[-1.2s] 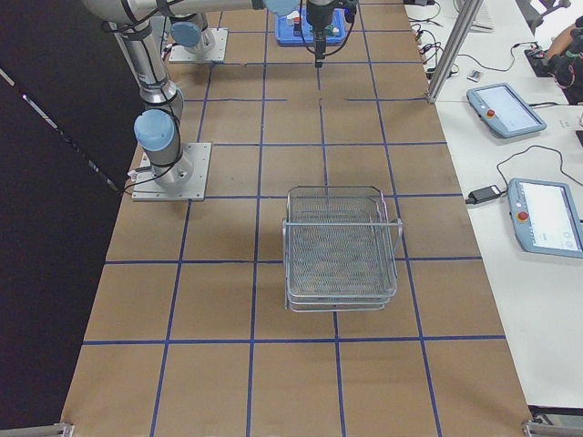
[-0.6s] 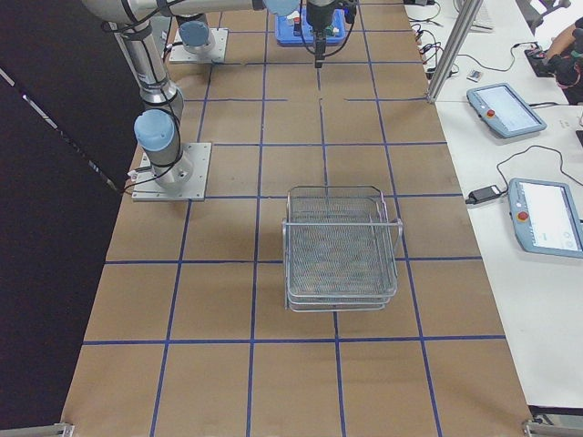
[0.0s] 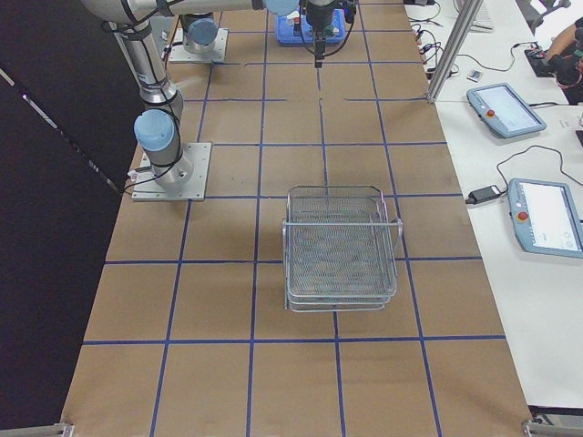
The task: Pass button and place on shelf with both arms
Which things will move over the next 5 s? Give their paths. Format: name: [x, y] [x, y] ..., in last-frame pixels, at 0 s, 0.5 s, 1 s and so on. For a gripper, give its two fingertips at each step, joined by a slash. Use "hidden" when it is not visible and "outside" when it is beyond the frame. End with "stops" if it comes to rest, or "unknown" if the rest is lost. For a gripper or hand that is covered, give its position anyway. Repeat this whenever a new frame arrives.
right gripper: [319, 68]/[319, 65] [319, 68]/[319, 65] [319, 68]/[319, 65] [319, 68]/[319, 65] [323, 79]/[323, 75] [327, 90]/[327, 86] [329, 94]/[330, 90] [327, 68]/[330, 66] [324, 42]/[330, 42] [321, 26]/[330, 26] [319, 22]/[327, 22]
left gripper: outside outside outside [297, 30]/[297, 26] outside outside outside outside outside [323, 13]/[325, 11] [323, 15]/[326, 13]

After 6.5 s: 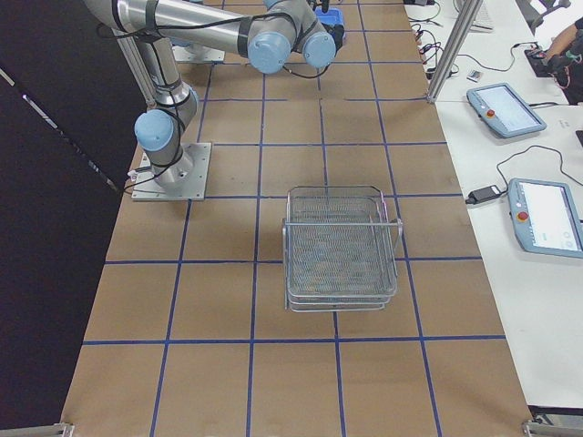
red and black push button: hidden hidden hidden hidden [305, 89] [321, 137] [325, 176] [330, 192] [334, 197] [338, 201] [338, 201]
right gripper: [321, 22]/[326, 22] [315, 26]/[320, 25] [310, 30]/[314, 28] [306, 44]/[308, 40] [309, 89]/[306, 84] [323, 136]/[321, 132] [327, 175]/[325, 170] [330, 193]/[330, 187] [334, 198]/[335, 192] [338, 194]/[340, 187] [344, 137]/[348, 130]

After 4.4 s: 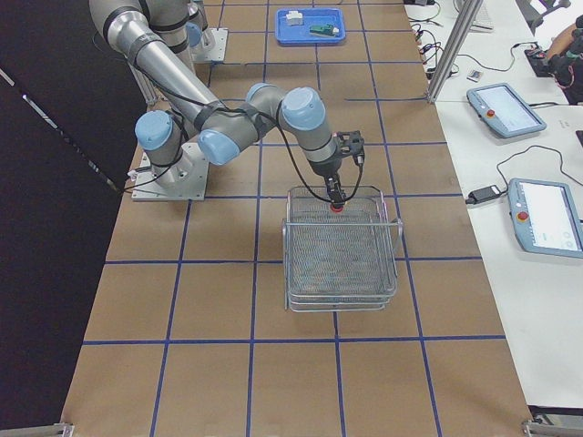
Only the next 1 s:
right gripper: [337, 202]/[339, 196] [343, 145]/[346, 139] [349, 92]/[353, 86]

